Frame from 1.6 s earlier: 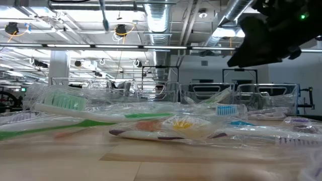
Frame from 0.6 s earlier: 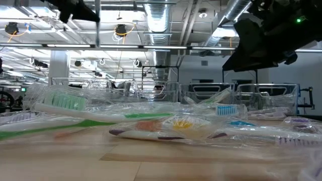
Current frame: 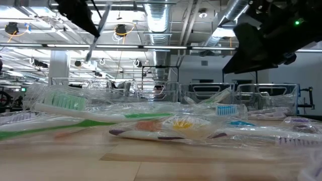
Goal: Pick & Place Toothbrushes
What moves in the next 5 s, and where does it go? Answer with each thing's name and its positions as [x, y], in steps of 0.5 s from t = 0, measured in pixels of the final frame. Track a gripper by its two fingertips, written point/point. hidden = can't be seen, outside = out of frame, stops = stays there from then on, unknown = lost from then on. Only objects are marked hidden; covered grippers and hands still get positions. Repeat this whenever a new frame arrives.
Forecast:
wrapped blue and white toothbrush: [98, 33] [96, 57] [94, 73] [93, 76] [93, 77] [94, 77] hidden hidden hidden hidden hidden
robot's left gripper: [99, 38]/[98, 38] [95, 68]/[95, 68] [94, 76]/[94, 76] [91, 80]/[92, 80] [93, 80]/[93, 80] stops
robot's right gripper: [223, 71]/[233, 72] [223, 72]/[232, 72] [222, 73]/[231, 72] [222, 73]/[231, 72] [221, 75]/[231, 74] [223, 77]/[232, 76] [223, 79]/[232, 77] [227, 82]/[235, 80] stops

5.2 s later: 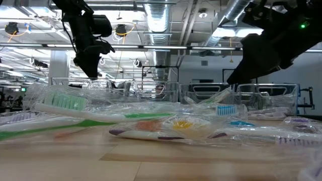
robot's left gripper: [92, 80]/[95, 79] [91, 80]/[95, 79] [91, 80]/[95, 79] [92, 80]/[96, 79] [92, 80]/[97, 79] [93, 80]/[97, 79] [94, 80]/[99, 78] [96, 79]/[101, 78] stops
robot's right gripper: [228, 82]/[235, 80] [226, 82]/[234, 80] [218, 81]/[227, 81] [219, 87]/[228, 87] [222, 91]/[231, 92] [215, 93]/[225, 94] [216, 100]/[223, 98] [218, 104]/[224, 100] [219, 105]/[224, 102] [222, 109]/[227, 106] [232, 115]/[235, 112]

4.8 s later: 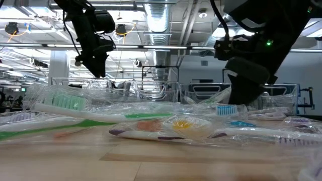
robot's left gripper: [98, 78]/[103, 77] [99, 78]/[104, 77] [100, 76]/[104, 75] [100, 65]/[104, 64] [105, 60]/[105, 60] [105, 50]/[105, 50] [92, 18]/[92, 18] [92, 34]/[92, 34] [84, 46]/[84, 46] [89, 25]/[89, 25] [94, 36]/[93, 34]
robot's right gripper: [228, 114]/[232, 112] [238, 116]/[240, 113] [243, 100]/[243, 100] [260, 65]/[260, 65] [285, 48]/[285, 48] outside [290, 18]/[290, 18] [300, 28]/[293, 34] [279, 53]/[273, 56] [243, 57]/[242, 57] [245, 62]/[242, 63]

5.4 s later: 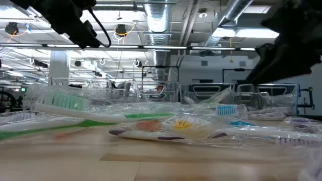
wrapped toothbrush with green bristles: [102, 112] [102, 112] [102, 112] [102, 112] [102, 112] [102, 112] [102, 112] [102, 115] [103, 120] stops
wrapped toothbrush with teal handle: [214, 117] [214, 117] [214, 117] [214, 117] [214, 117] [214, 117] [214, 117] [217, 109] [223, 96] [227, 93] [228, 105]
wrapped toothbrush with blue bristles: [194, 112] [194, 112] [194, 112] [194, 112] [194, 112] [194, 112] [194, 112] [199, 110] [207, 107] [211, 107] [212, 112]
robot's left gripper: [98, 46]/[94, 42] [96, 43]/[91, 38] [85, 34]/[78, 27] [89, 31]/[83, 24] [90, 29]/[84, 22] [91, 28]/[85, 20] [91, 26]/[84, 18] [87, 22]/[80, 15] [86, 34]/[79, 27] [97, 15]/[89, 7] [106, 3]/outside
robot's right gripper: [252, 83]/[246, 82] [232, 82]/[229, 81] [235, 76]/[230, 79] [234, 76]/[229, 79] [217, 100]/[215, 99] [200, 113]/[198, 108] [195, 123]/[193, 119] [201, 127]/[200, 126] [218, 107]/[218, 107] [228, 81]/[228, 80] [219, 55]/[219, 54]

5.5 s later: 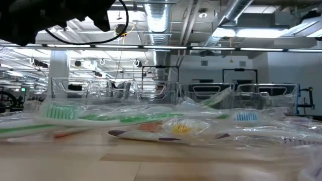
wrapped orange and white toothbrush: hidden hidden hidden [162, 2] [156, 3] [153, 4] hidden [160, 1] [153, 10] [147, 23] [148, 40]
robot's left gripper: outside outside outside outside outside outside outside outside [148, 2]/[148, 1] [143, 15]/[143, 14] [150, 36]/[150, 36]
robot's right gripper: outside outside [191, 5]/[192, 5] [190, 7]/[190, 7] [185, 7]/[185, 7] [179, 18]/[179, 18] [178, 11]/[178, 10] [174, 12]/[178, 10] outside outside outside

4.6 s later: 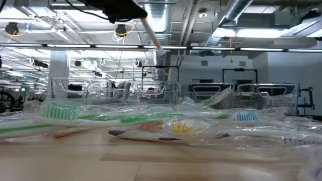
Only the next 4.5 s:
wrapped orange and white toothbrush: [146, 25] [148, 44] [147, 65] [144, 82] [139, 91] hidden hidden hidden hidden hidden
robot's left gripper: [146, 17]/[146, 17] [151, 42]/[151, 42] [153, 70]/[154, 70] [148, 78]/[148, 78] [142, 86]/[143, 86] [142, 88]/[146, 88] [145, 60]/[149, 57] [133, 16]/[132, 6] outside [90, 54]/[79, 49]

